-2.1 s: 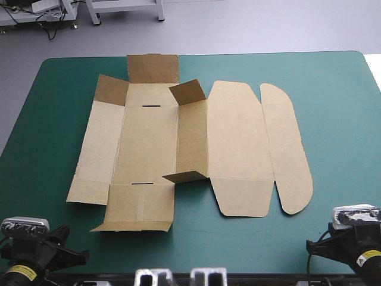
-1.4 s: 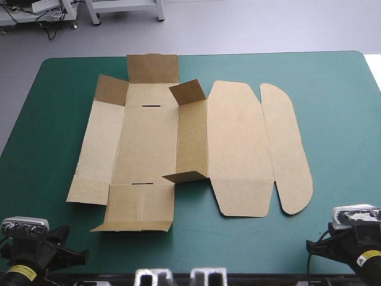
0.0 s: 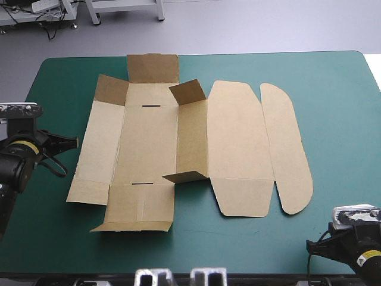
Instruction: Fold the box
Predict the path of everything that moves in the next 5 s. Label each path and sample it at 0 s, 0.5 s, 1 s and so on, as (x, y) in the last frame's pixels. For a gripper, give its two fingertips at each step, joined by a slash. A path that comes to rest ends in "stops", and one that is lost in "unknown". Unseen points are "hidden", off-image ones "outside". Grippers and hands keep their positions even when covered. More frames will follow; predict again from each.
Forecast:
brown cardboard box: (188, 145) (188, 145) (188, 145) (188, 145) (186, 141) (184, 136) (183, 132) (201, 134) (216, 158) (217, 181) (218, 181)
left gripper: (40, 131)/(46, 133) (54, 133)/(52, 152) (69, 146)/(66, 158) (85, 159)/(80, 165) (89, 152)/(85, 156) (94, 145)/(90, 147) (99, 138)/(95, 138) (114, 113)/(112, 112) (147, 92)/(145, 88) (169, 98)/(169, 94) (173, 101)/(173, 100)
right gripper: (329, 225)/(332, 223) (329, 225)/(332, 223) (329, 225)/(332, 223) (329, 225)/(332, 223) (329, 225)/(332, 223) (329, 225)/(332, 223) (329, 225)/(332, 223) (329, 225)/(332, 223) (329, 225)/(332, 223) (329, 223)/(332, 221) (317, 173)/(319, 171)

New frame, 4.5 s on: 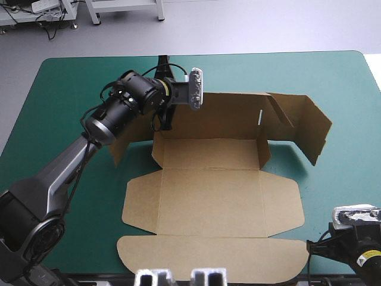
left gripper: (169, 98)/(168, 94) (173, 101)/(172, 99) (177, 103)/(176, 105) (181, 106)/(180, 111) stops
right gripper: (329, 225)/(332, 223) (317, 175)/(320, 173) (305, 126)/(307, 124) (293, 78)/(295, 75) (287, 93)/(289, 91) (289, 115)/(290, 113) (286, 131)/(288, 128) (280, 142)/(282, 140) (280, 148)/(284, 149) (274, 143)/(284, 148) (264, 142)/(278, 147)

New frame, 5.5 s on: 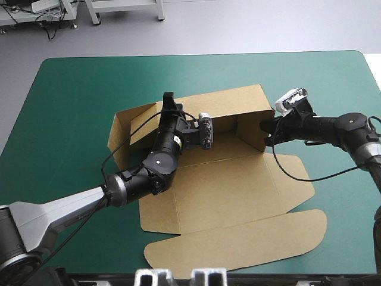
brown cardboard box: (217, 178) (217, 176) (217, 177) (223, 182) (225, 184) (228, 187) (225, 187) (222, 185) (219, 182) stops
left gripper: (179, 104)/(179, 109) (182, 104)/(181, 110) (191, 101)/(189, 121) (229, 116)/(220, 133) (207, 90)/(215, 98) (129, 67)/(143, 75) (59, 80)/(68, 84) (40, 106)/(44, 111) (58, 129)/(60, 133) (61, 132)/(63, 136) (62, 131)/(65, 135)
right gripper: (260, 125)/(270, 130) (261, 120)/(270, 126) (261, 120)/(270, 126) (260, 123)/(268, 128) (262, 124)/(270, 129) (266, 124)/(275, 129) (271, 122)/(278, 125) (268, 122)/(274, 123) (256, 122)/(263, 121) (252, 112)/(272, 111) (262, 94)/(284, 95)

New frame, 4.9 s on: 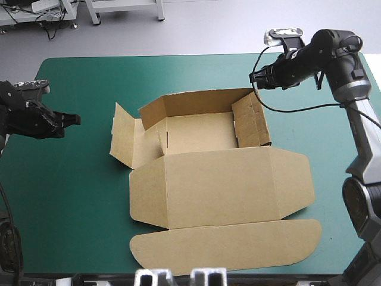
brown cardboard box: (218, 182) (218, 182) (217, 178) (210, 161) (204, 131) (198, 124) (202, 127) (209, 131) (204, 130) (198, 128) (192, 127)
left gripper: (61, 131)/(64, 135) (65, 129)/(67, 134) (65, 125)/(67, 129) (54, 115)/(56, 119) (68, 93)/(69, 97) (80, 80)/(80, 85) (92, 76)/(92, 80) (104, 73)/(104, 77) (108, 73)/(108, 77) (111, 73)/(111, 77) (113, 74)/(113, 78)
right gripper: (262, 88)/(285, 89) (261, 116)/(283, 113) (257, 123)/(265, 122) (260, 103)/(267, 102) (276, 71)/(283, 72) (277, 64)/(284, 65) (278, 65)/(285, 66) (280, 65)/(287, 67) (270, 64)/(278, 65) (259, 62)/(267, 63) (248, 61)/(256, 62)

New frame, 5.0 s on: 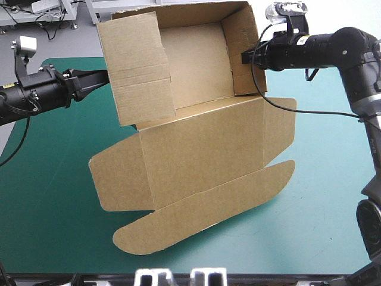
brown cardboard box: (193, 126) (185, 130) (179, 134) (182, 146) (187, 160) (192, 179) (192, 190) (191, 192) (193, 191) (200, 184) (201, 183)
left gripper: (113, 73)/(113, 77) (114, 83)/(114, 87) (115, 93)/(114, 97) (113, 102)/(110, 106) (121, 113)/(114, 116) (137, 126)/(127, 127) (144, 135)/(133, 134) (148, 136)/(134, 134) (153, 137)/(128, 133) (163, 136)/(129, 131) (165, 134)/(132, 130)
right gripper: (249, 60)/(257, 61) (237, 65)/(245, 66) (227, 71)/(234, 72) (227, 83)/(234, 83) (232, 100)/(239, 99) (237, 121)/(244, 120) (236, 133)/(243, 133) (234, 137)/(244, 135) (231, 138)/(251, 134) (230, 131)/(255, 125) (235, 128)/(259, 122)

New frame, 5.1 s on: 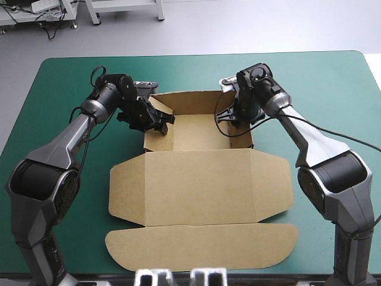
brown cardboard box: (201, 183) (202, 182) (202, 182) (202, 182) (203, 183) (204, 184) (217, 181) (281, 164) (321, 163) (318, 164) (318, 164)
left gripper: (166, 134)/(132, 129) (165, 134)/(131, 129) (144, 102)/(116, 100) (123, 70)/(101, 72) (102, 118)/(90, 121) (82, 188)/(79, 190) (70, 234)/(74, 236) (69, 231)/(72, 233) (67, 229)/(71, 231) (66, 230)/(69, 233) (65, 232)/(68, 234)
right gripper: (236, 127)/(260, 122) (230, 112)/(257, 106) (233, 104)/(259, 99) (236, 97)/(261, 93) (237, 105)/(256, 102) (237, 117)/(249, 115) (246, 120)/(253, 118) (328, 114)/(334, 113) (379, 121)/(380, 122) (374, 139)/(380, 140) outside

